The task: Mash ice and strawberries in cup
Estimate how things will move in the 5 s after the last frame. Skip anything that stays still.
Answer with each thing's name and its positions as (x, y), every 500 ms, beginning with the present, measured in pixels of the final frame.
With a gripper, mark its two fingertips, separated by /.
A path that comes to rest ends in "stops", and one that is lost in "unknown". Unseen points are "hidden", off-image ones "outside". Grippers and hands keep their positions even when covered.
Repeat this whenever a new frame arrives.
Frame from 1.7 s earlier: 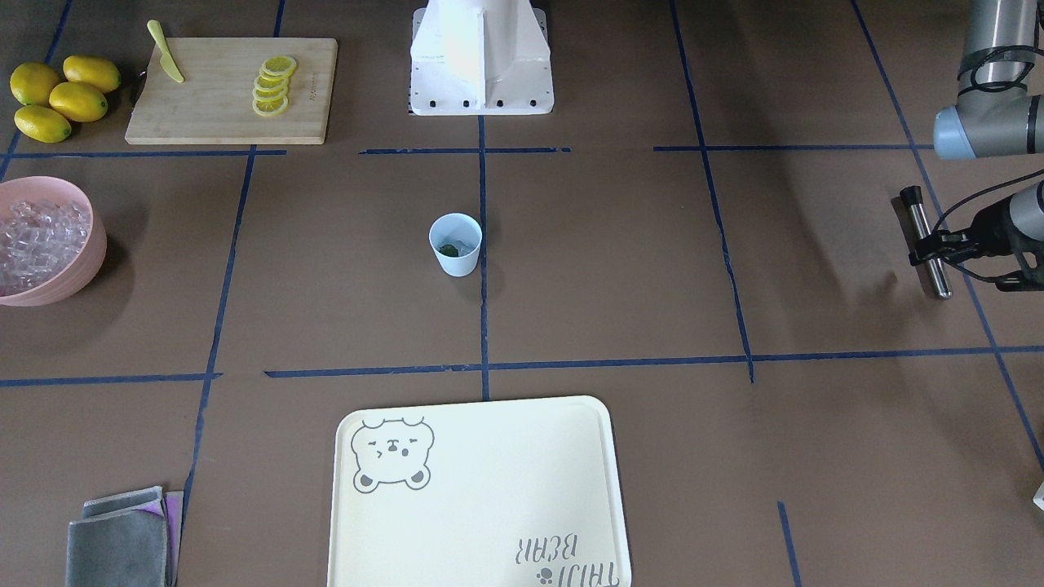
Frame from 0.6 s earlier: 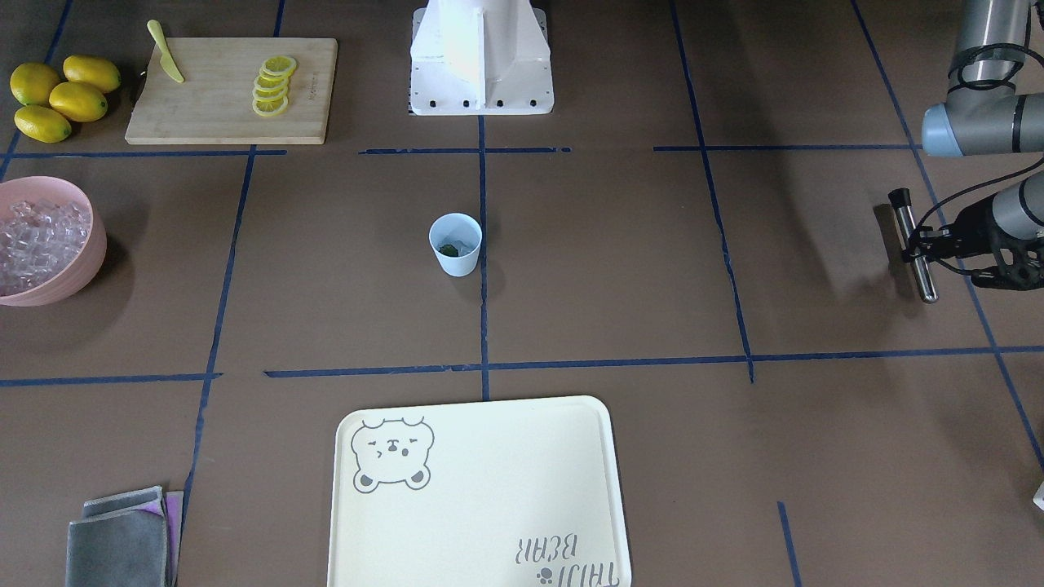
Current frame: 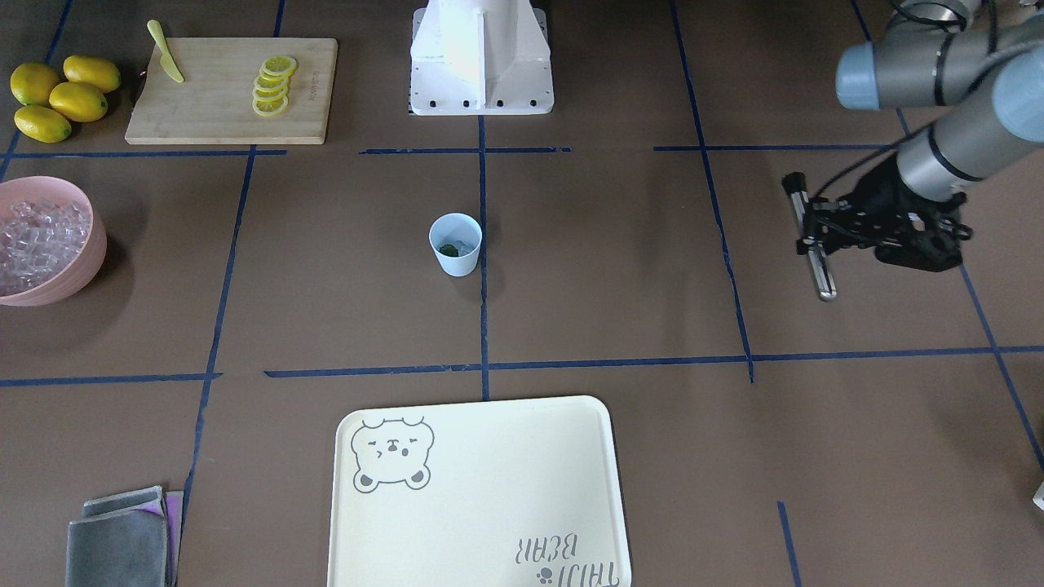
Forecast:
metal muddler with black tip: (811, 236) (648, 197) (490, 161) (473, 180) (455, 200) (448, 195) (446, 193) (448, 201) stops
robot's left gripper: (824, 255)/(806, 252) (590, 202)/(572, 192) (492, 213)/(475, 199) (463, 224)/(447, 208) (451, 215)/(436, 201) (443, 196)/(429, 183) (442, 198)/(429, 185) (444, 207)/(431, 194) stops

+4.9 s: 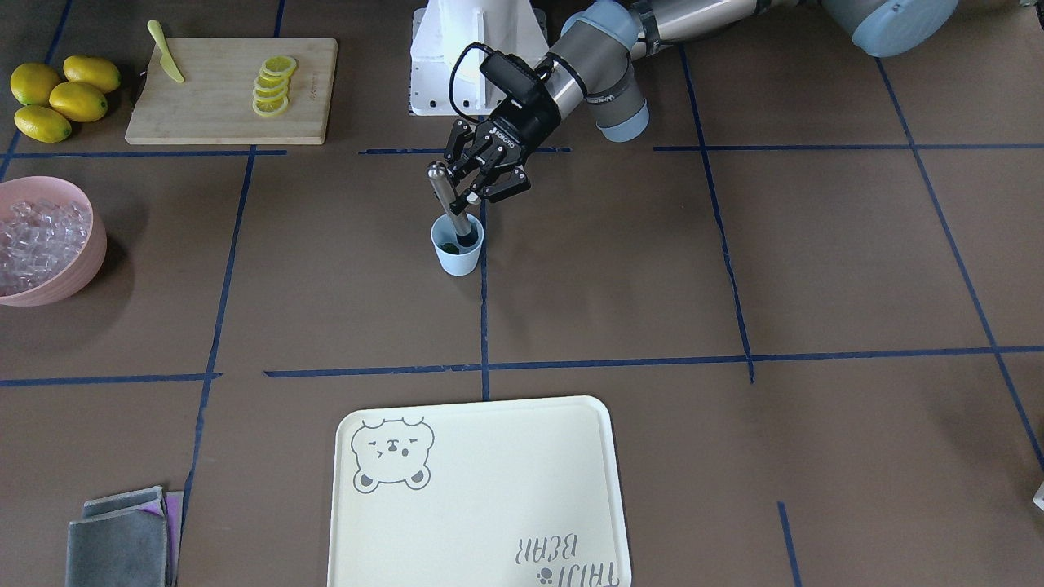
metal muddler with black tip: (454, 209) (459, 196) (465, 184) (538, 197) (683, 238) (815, 264) (900, 245) (920, 248) (933, 249) stops
robot's left gripper: (449, 211)/(436, 199) (434, 186)/(420, 173) (439, 173)/(423, 160) (513, 221)/(494, 212) (652, 277)/(631, 271) (826, 276)/(807, 274) (908, 259)/(890, 258) (931, 261)/(914, 261) (941, 261)/(924, 262) (942, 263)/(925, 264) (943, 269)/(926, 270)

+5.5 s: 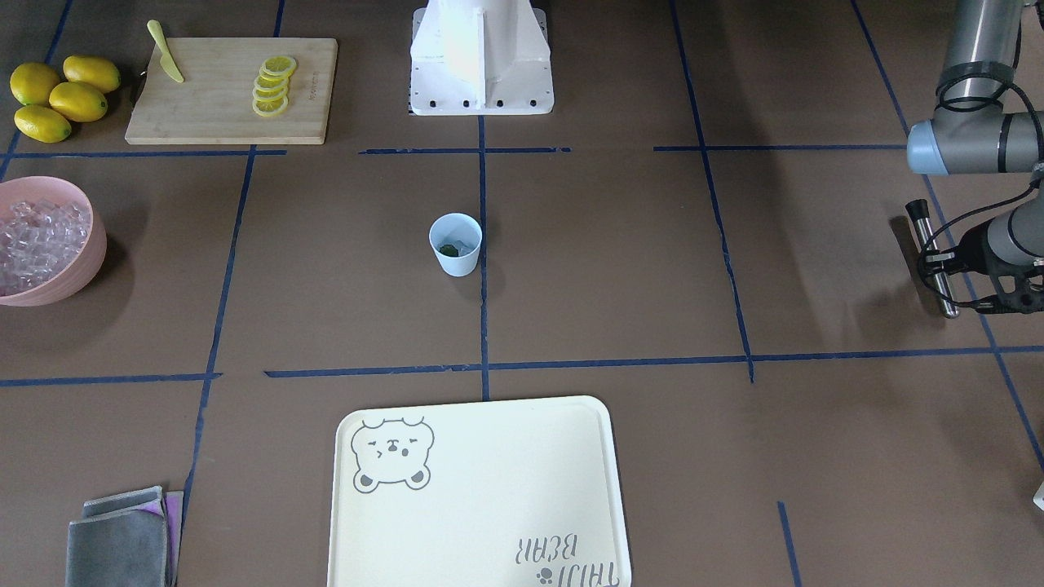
robot's left gripper: (943, 270)/(925, 271) (959, 270)/(913, 271) (993, 263)/(933, 262) outside/(1038, 225) outside outside outside outside outside/(1029, 140) outside/(1022, 143) outside/(1023, 146)

